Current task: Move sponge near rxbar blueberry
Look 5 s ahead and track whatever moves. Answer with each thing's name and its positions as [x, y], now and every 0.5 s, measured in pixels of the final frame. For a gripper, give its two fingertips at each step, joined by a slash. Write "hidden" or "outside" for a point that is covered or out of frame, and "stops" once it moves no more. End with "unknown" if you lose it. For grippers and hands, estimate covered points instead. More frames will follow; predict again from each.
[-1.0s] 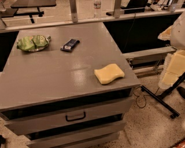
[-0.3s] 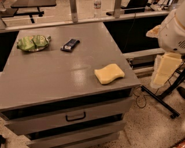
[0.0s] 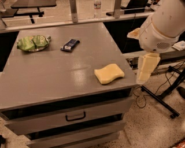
yellow sponge: [109, 74] [109, 74] [109, 73] [107, 70] [103, 61] [99, 51] [90, 41] [82, 40] [79, 42] [82, 44] [84, 45]
robot gripper with yellow fingers: [140, 82]/[128, 36] [129, 83]/[115, 44] [120, 81]/[108, 55] [112, 76]/[105, 61] [107, 66]/[101, 53] [102, 56]/[98, 45] [92, 46]/[90, 37] [84, 44]/[83, 36] [81, 46]/[81, 39] [83, 48]/[83, 40] [85, 49]/[85, 42]

